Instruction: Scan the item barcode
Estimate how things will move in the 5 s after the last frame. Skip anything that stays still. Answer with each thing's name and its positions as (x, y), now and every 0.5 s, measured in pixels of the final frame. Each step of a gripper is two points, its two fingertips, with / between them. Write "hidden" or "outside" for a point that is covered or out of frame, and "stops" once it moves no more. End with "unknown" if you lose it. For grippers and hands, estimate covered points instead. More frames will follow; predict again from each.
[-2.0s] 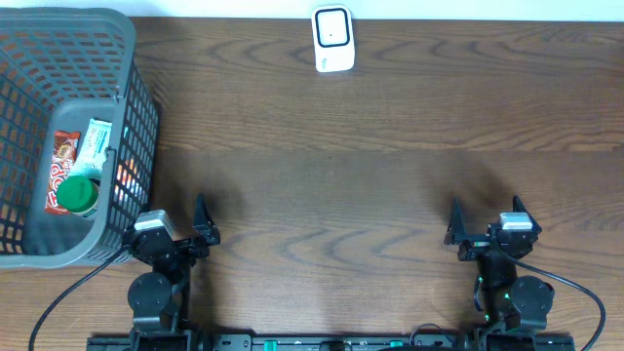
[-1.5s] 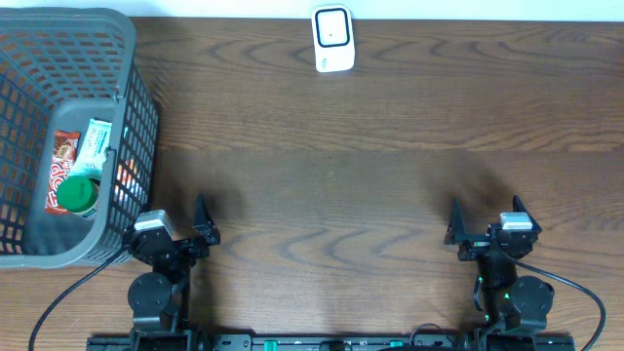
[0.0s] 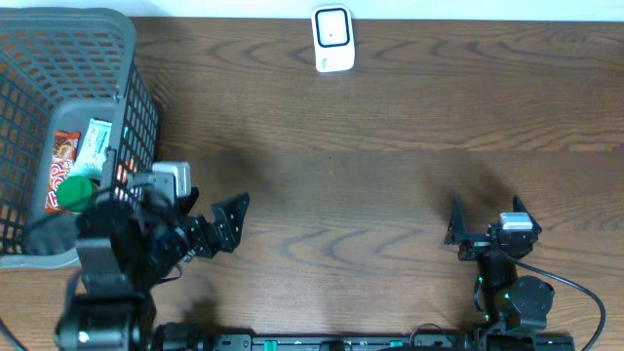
robot's left gripper: (202, 186)/(248, 197) (207, 192)/(251, 191) (63, 133)/(119, 94) outside/(26, 127) (33, 203)/(73, 161) (39, 193)/(86, 164) (43, 192)/(91, 168) (50, 174)/(101, 164) (41, 164)/(93, 163) (53, 179)/(103, 180) (68, 184)/(114, 183)

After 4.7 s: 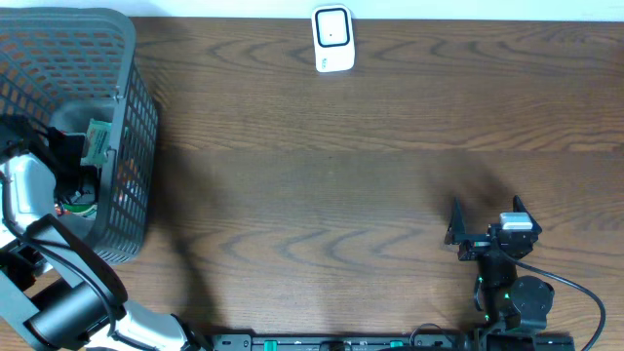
robot's left gripper: (60, 188)/(108, 187) (69, 185)/(110, 183) (75, 187)/(106, 183) (76, 193)/(99, 171) (74, 208)/(106, 175) (71, 204)/(110, 180) (81, 185)/(125, 178) (71, 180)/(117, 177) (73, 182)/(119, 180) (82, 183)/(112, 181) (26, 146)/(65, 138)

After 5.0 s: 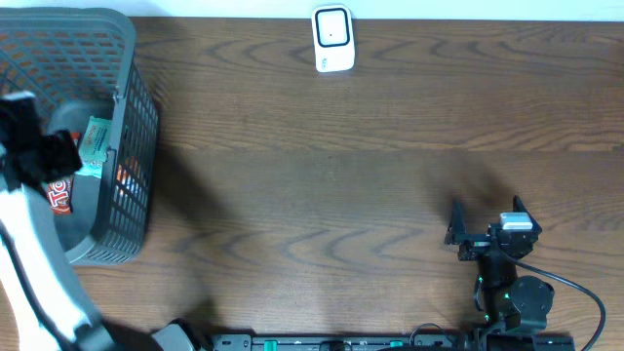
green-lidded jar: hidden (88, 94) (199, 130) (311, 167) (333, 180) stops
robot's left gripper: (26, 146)/(65, 138) (87, 77)/(130, 82) (293, 106)/(319, 116) (329, 152)/(357, 163) (329, 167)/(363, 181) (330, 100)/(381, 126) (91, 116)/(168, 106) outside/(22, 133) (55, 181)/(65, 137) (88, 191)/(95, 149) (99, 194)/(104, 151)

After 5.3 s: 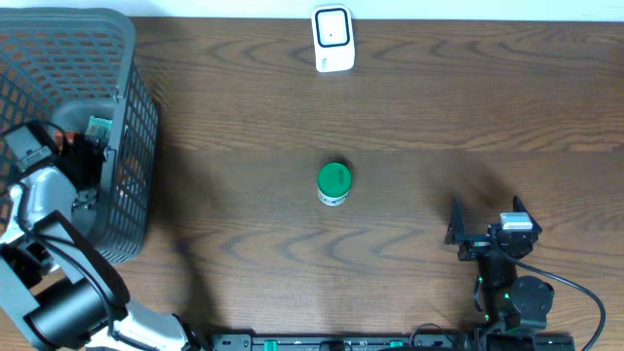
light teal packet: (93, 147) (97, 135) (69, 137) hidden hidden hidden hidden hidden hidden hidden (85, 147)
robot's left gripper: (98, 182)/(105, 141) (104, 147)/(105, 145) (76, 161)/(77, 159) (21, 177)/(22, 176) (30, 159)/(31, 157) (27, 165)/(49, 137) (1, 209)/(29, 165) (62, 227)/(92, 194) (64, 226)/(100, 194) (76, 223)/(78, 222) (80, 135)/(82, 133)

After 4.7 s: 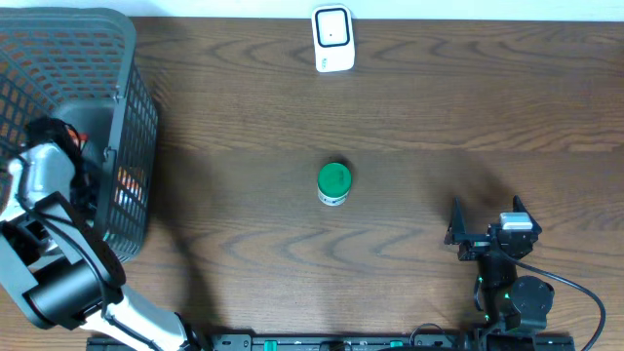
light teal packet: hidden (82, 141) (80, 100) (179, 76) (329, 108) (390, 154) (402, 174) (401, 186) (404, 199) (408, 212) (409, 215)
small orange packet: (129, 185) (131, 173) stops
robot's left gripper: (87, 213)/(88, 212) (64, 117)/(65, 115) (54, 83)/(56, 82) (160, 63)/(160, 64) (325, 108)/(325, 110) (395, 156)/(395, 157) (403, 165)/(402, 166) (397, 180)/(397, 181) (418, 136)/(406, 165) (374, 54)/(369, 68) outside

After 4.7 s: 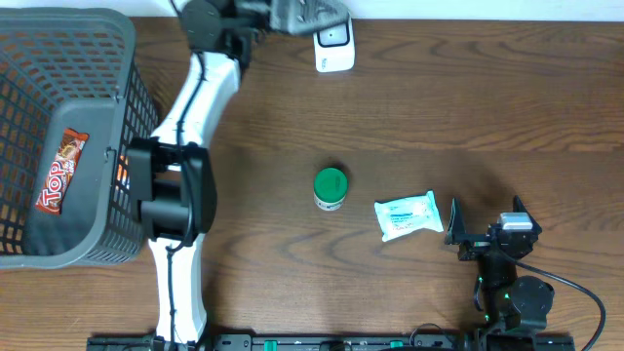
robot's left gripper: (342, 21)/(338, 27) outside outside (34, 100)/(81, 64) (75, 151)/(119, 125) (103, 178)/(137, 146) (132, 193)/(147, 152) (143, 190)/(152, 163) (116, 182)/(129, 155) (88, 123)/(108, 89) (240, 123)/(273, 107)

